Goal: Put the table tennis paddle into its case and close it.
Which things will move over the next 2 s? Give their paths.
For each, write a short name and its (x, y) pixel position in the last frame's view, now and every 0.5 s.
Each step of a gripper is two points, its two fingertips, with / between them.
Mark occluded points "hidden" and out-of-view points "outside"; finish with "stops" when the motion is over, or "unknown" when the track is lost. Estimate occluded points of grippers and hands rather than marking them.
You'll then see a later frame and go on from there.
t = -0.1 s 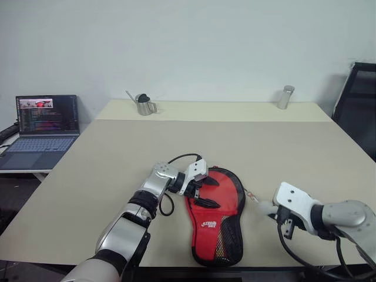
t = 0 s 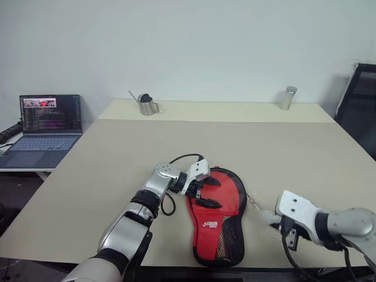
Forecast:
white pom-pom zipper pull: (264, 214) (255, 250) (248, 278) (245, 278) (250, 278)
left gripper: (222, 185)/(222, 207) (222, 186)/(223, 207) (223, 187)/(224, 208) (214, 188)/(214, 210) (206, 179)/(207, 203)
right gripper: (272, 220)/(270, 224) outside outside outside (257, 172)/(248, 193)

